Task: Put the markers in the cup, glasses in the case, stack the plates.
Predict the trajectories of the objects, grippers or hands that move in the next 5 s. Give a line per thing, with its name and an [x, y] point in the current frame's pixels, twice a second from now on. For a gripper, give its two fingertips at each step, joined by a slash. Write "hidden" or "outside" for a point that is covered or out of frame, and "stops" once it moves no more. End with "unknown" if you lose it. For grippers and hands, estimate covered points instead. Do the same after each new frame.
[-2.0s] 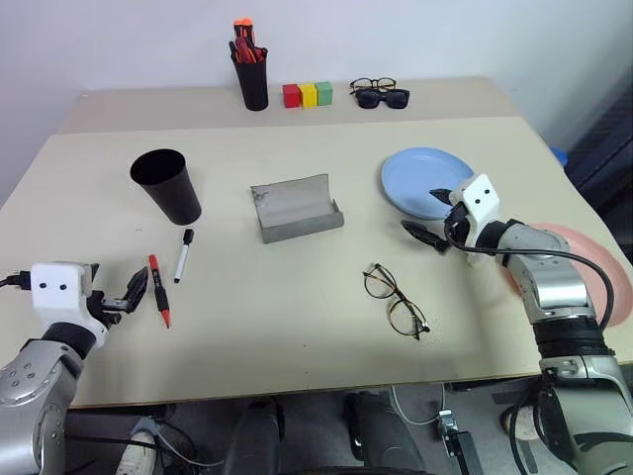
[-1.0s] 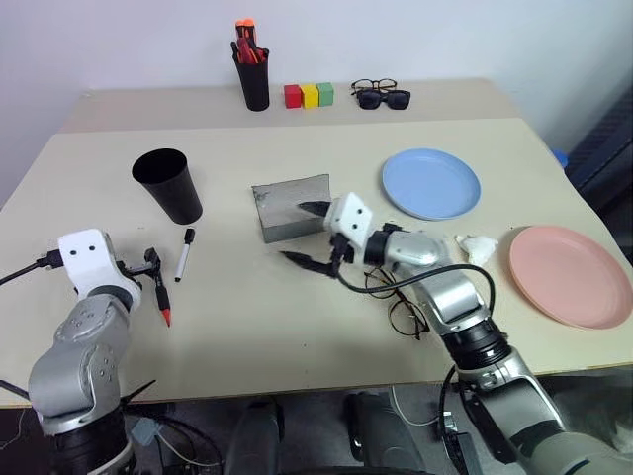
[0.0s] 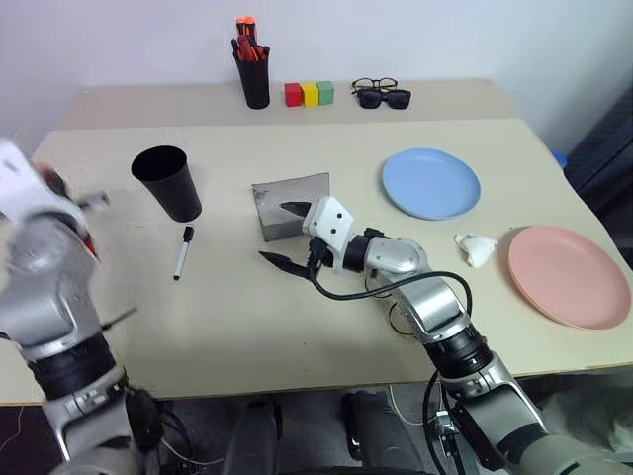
red and black marker: [71, 213] [105, 107] [162, 152] [176, 179] [175, 180] [173, 181] hidden [173, 181] stops
white marker with black cap: [183, 255] [183, 255] [183, 255] [183, 255] [184, 254] [185, 253] [215, 157] [135, 124] [166, 176] [172, 186] [172, 186]
left gripper: [38, 169]/[48, 167] [83, 52]/[94, 49] [121, 76]/[146, 73] [107, 91]/[148, 88] [140, 154]/[168, 151] [174, 217]/[187, 215] [215, 123]/[225, 120] [113, 75]/[127, 72] [118, 111]/[158, 107] [234, 149]/[274, 175] [283, 221]/[302, 240]
right gripper: [279, 205]/[258, 251] [275, 188]/[250, 233] [283, 182]/[256, 225] [284, 183]/[257, 226] [285, 185]/[258, 228] [286, 188]/[259, 230] [285, 189]/[259, 231] [287, 188]/[261, 231] [286, 188]/[260, 231] [319, 189]/[299, 234] [372, 207]/[348, 248]

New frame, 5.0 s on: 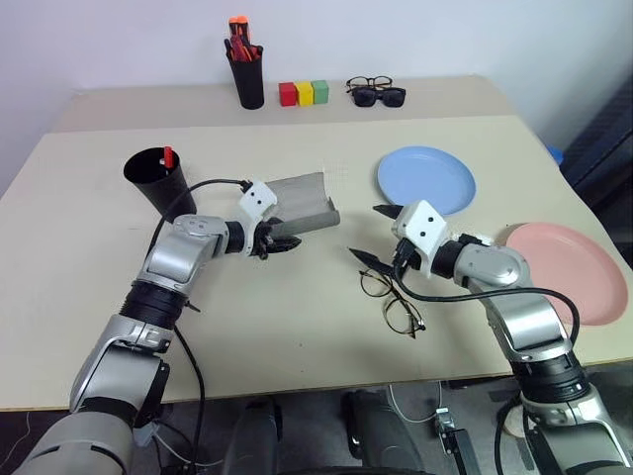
gray glasses case: [294, 208] [304, 221] [301, 240] [301, 240] [301, 240] [301, 240] [301, 240] [301, 240] [300, 245] [296, 265] [294, 276]
round tortoiseshell glasses: [394, 301] [394, 301] [394, 301] [397, 300] [389, 276] [300, 232] [298, 251] [300, 251] [300, 254] [299, 264] hidden
left gripper: [283, 221]/[302, 240] [293, 242]/[299, 250] [298, 238]/[302, 264] [296, 275]/[304, 308] [276, 264]/[288, 292] [224, 271]/[241, 293] [220, 252]/[240, 273] [279, 169]/[287, 173] [294, 203]/[300, 207] [298, 227]/[304, 233] [287, 265]/[293, 273]
right gripper: [372, 207]/[348, 248] [394, 216]/[367, 255] [408, 260]/[386, 297] [402, 283]/[390, 296] [393, 263]/[388, 268] [310, 229]/[307, 236] [300, 245]/[293, 252] [324, 235]/[310, 273] [363, 239]/[342, 271] [374, 222]/[348, 249] [408, 205]/[398, 222]

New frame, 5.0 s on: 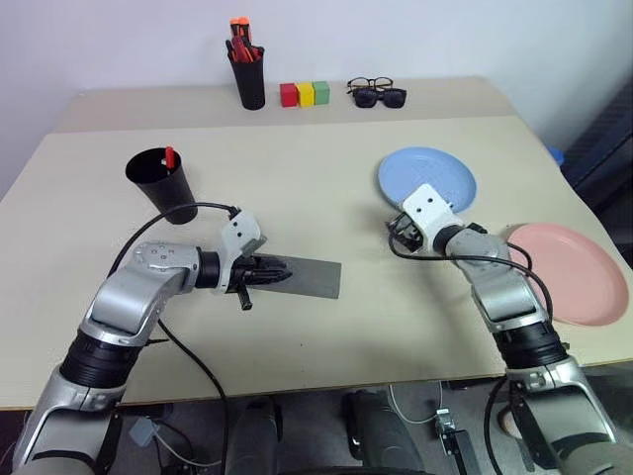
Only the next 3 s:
blue plate: [429, 183] [437, 179] [537, 188] [578, 276] stops
left gripper: [287, 265]/[293, 273] [291, 247]/[296, 255] [327, 249]/[331, 258] [337, 254]/[341, 264] [323, 252]/[329, 260] [323, 246]/[329, 253] [315, 235]/[320, 241]
right gripper: [408, 205]/[398, 222] [414, 201]/[409, 211] [510, 220]/[504, 231] [535, 263]/[508, 292] [484, 249]/[475, 260] [534, 251]/[526, 260] [553, 239]/[546, 247]

